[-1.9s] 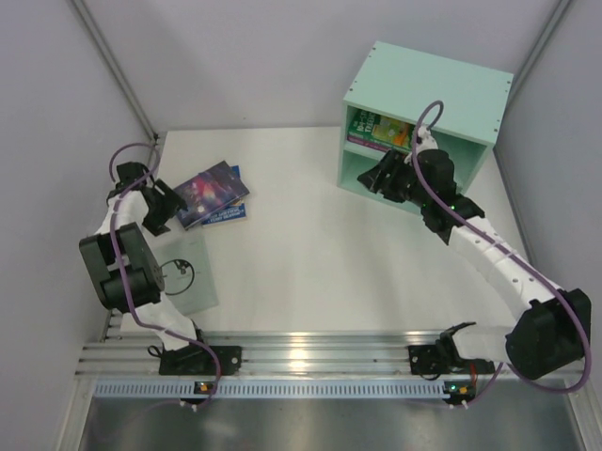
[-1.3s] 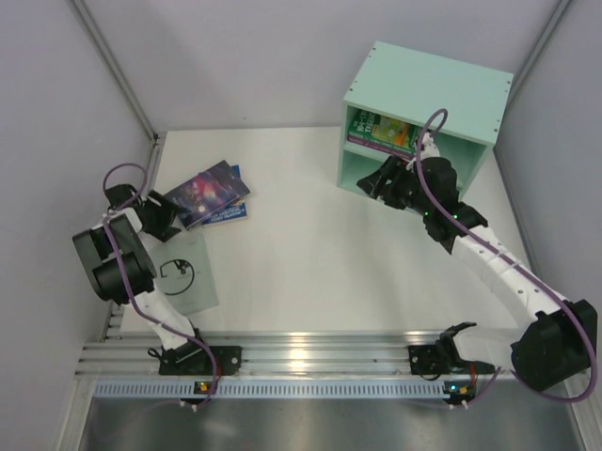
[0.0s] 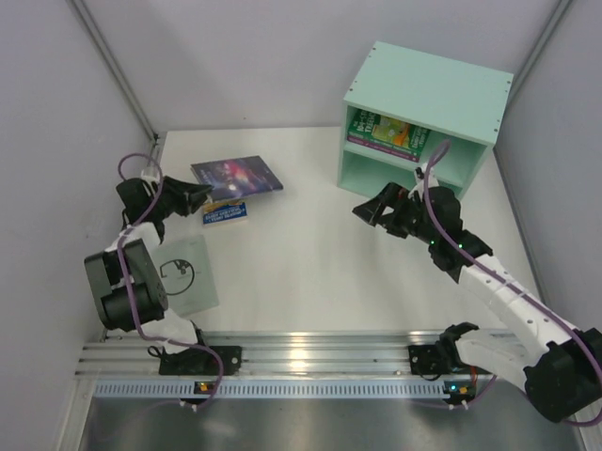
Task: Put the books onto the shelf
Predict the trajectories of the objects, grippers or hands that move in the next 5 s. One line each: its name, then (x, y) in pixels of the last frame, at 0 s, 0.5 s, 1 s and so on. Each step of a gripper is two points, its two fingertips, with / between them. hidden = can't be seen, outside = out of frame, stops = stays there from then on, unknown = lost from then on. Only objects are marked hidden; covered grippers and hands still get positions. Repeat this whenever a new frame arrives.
dark purple galaxy-cover book: (237, 179) (289, 212) (318, 244) (322, 247) (325, 250) (324, 254) (323, 253) (327, 242) (341, 228) (382, 211) (394, 204)
robot's left gripper: (211, 190)/(211, 185) (270, 224)/(271, 221) (289, 249)/(291, 245) (294, 253)/(295, 250) (294, 259)/(295, 255) (294, 267)/(296, 263) (293, 270)/(295, 267) (291, 275)/(293, 271) (283, 238)/(296, 227) (268, 240)/(283, 229) (267, 239)/(283, 229)
robot's right gripper: (354, 210)/(375, 218) (354, 246)/(367, 265) (339, 253)/(345, 277) (348, 261)/(349, 281) (351, 259)/(352, 273) (350, 259)/(352, 268) (346, 259)/(347, 268) (345, 253)/(345, 256) (369, 231)/(369, 234) (413, 221)/(412, 224) (415, 215)/(415, 219)

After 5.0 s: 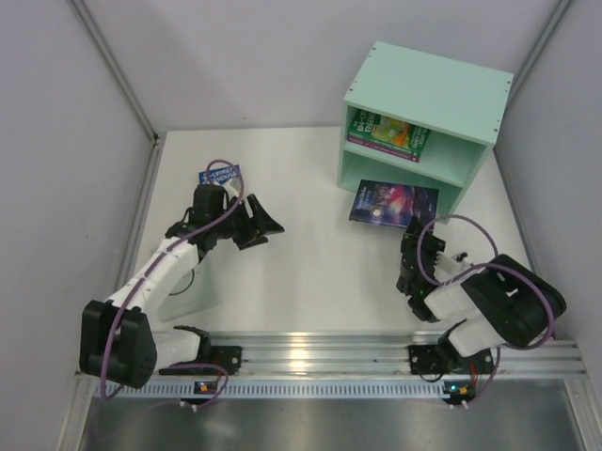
dark purple galaxy-cover book: (394, 205) (391, 193) (387, 182) (387, 176) (385, 172) (383, 170) (383, 174) (383, 179) stops
robot's left gripper: (267, 239)/(282, 229) (270, 244)/(285, 236) stops
robot's right gripper: (416, 217)/(415, 220) (410, 203)/(410, 206) (405, 189)/(405, 193) (406, 183)/(406, 187) (402, 181)/(401, 185) (398, 178)/(397, 188) (392, 179)/(392, 194) (391, 186)/(393, 200) (397, 204)/(405, 217) (406, 203)/(411, 214) (406, 206)/(410, 215)

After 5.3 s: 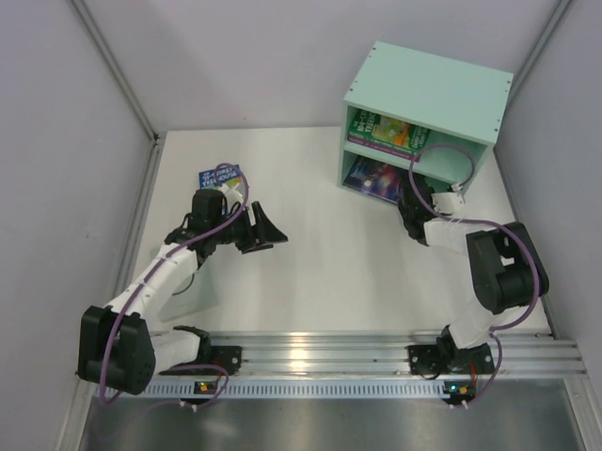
robot's left gripper: (273, 244)/(286, 238) (273, 244)/(286, 237) (272, 244)/(286, 237) (272, 244)/(286, 237) (272, 244)/(286, 237) (272, 244)/(286, 237) (272, 245)/(286, 238) (271, 245)/(285, 238) (261, 234)/(276, 226) (163, 244)/(180, 219) (157, 288)/(171, 265)
robot's right gripper: (407, 200)/(410, 207) (407, 200)/(410, 206) (407, 202)/(408, 208) (405, 203)/(406, 208) (404, 201)/(405, 203) (402, 199)/(402, 200) (401, 198)/(401, 199) (400, 190)/(401, 203) (390, 185)/(393, 202) (321, 216)/(342, 229) (325, 241)/(346, 248)

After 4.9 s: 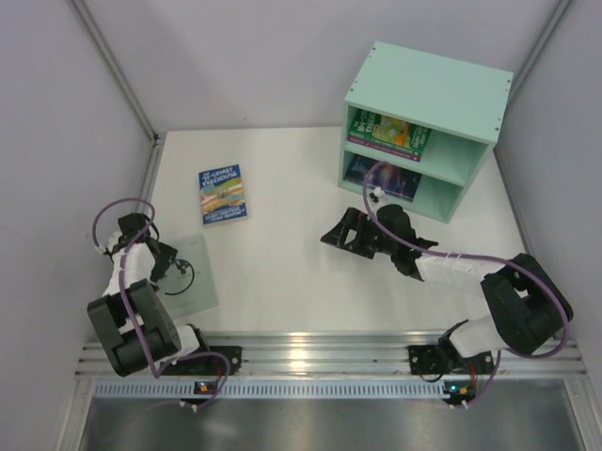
pale green book with a large G: (184, 276) (208, 260) (254, 254) (257, 253) (290, 256) (295, 257) (304, 254) (310, 256) (312, 259) (314, 256) (315, 252)
blue Treehouse book: (223, 195) (224, 193) (234, 180) stops
robot's left gripper: (157, 288)/(170, 264) (185, 264)/(202, 247) (230, 257)/(248, 244) (222, 261)/(241, 252) (263, 264)/(278, 260) (262, 264)/(282, 258) (278, 258)/(278, 258) (287, 256)/(287, 256) (289, 257)/(289, 257) stops
robot's right gripper: (323, 238)/(344, 246) (318, 239)/(337, 244) (277, 253)/(297, 258) (280, 253)/(295, 256) (302, 260)/(317, 262) (320, 251)/(335, 253) (309, 247)/(326, 249) (323, 251)/(336, 255) (327, 251)/(338, 258) (328, 251)/(336, 258) (320, 244)/(327, 249)

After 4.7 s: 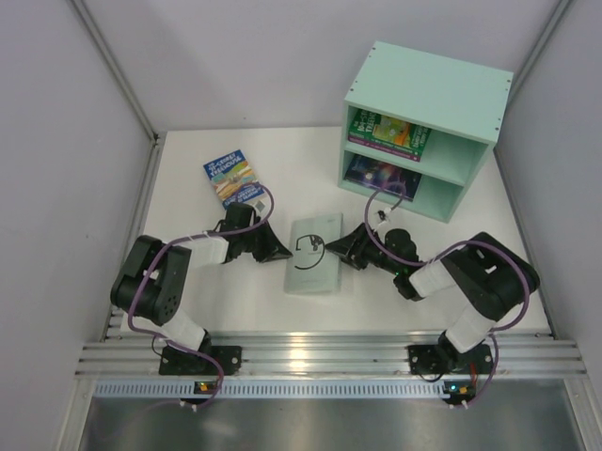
pale green book with a large G: (314, 254) (316, 253) (322, 251) (323, 221) (316, 220) (319, 222) (323, 230) (327, 228) (361, 218) (392, 213) (401, 203)
robot's left gripper: (291, 256)/(291, 256) (292, 258)/(292, 258) (273, 253)/(290, 244) (275, 255)/(288, 242) (289, 246)/(292, 241) (298, 245)/(300, 243) (299, 252)/(300, 250) (295, 250)/(300, 242) (267, 250)/(287, 238) (256, 247)/(276, 234) (260, 250)/(278, 236)
robot's right gripper: (325, 245)/(330, 251) (325, 248)/(330, 250) (337, 249)/(339, 251) (332, 220)/(333, 223) (323, 223)/(323, 226) (332, 228)/(332, 234) (336, 227)/(336, 235) (341, 224)/(341, 226) (370, 223)/(370, 225) (405, 219)/(405, 222) (418, 213)/(418, 216)

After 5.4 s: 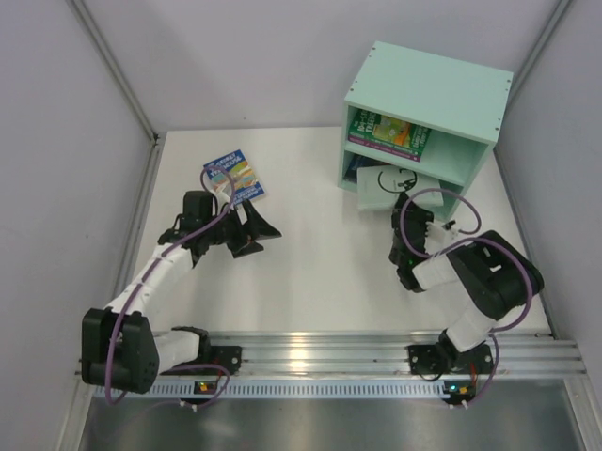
pale green book with a large G: (399, 189) (396, 177) (389, 169) (386, 165) (385, 166) (383, 170) stops
robot's left gripper: (263, 247)/(279, 233) (263, 247)/(280, 235) (266, 251)/(281, 239) (265, 251)/(280, 240) (265, 248)/(280, 238) (263, 248)/(279, 238) (262, 248)/(277, 238) (261, 249)/(277, 239) (259, 249)/(276, 239) (255, 246)/(273, 237) (248, 244)/(268, 235)
robot's right gripper: (404, 194)/(404, 197) (400, 182)/(401, 185) (393, 175)/(393, 177) (389, 170)/(389, 174) (389, 162)/(387, 176) (381, 164)/(378, 181) (371, 172)/(368, 189) (363, 178)/(362, 196) (359, 187)/(362, 204) (361, 202)/(361, 202) (363, 194)/(364, 194)

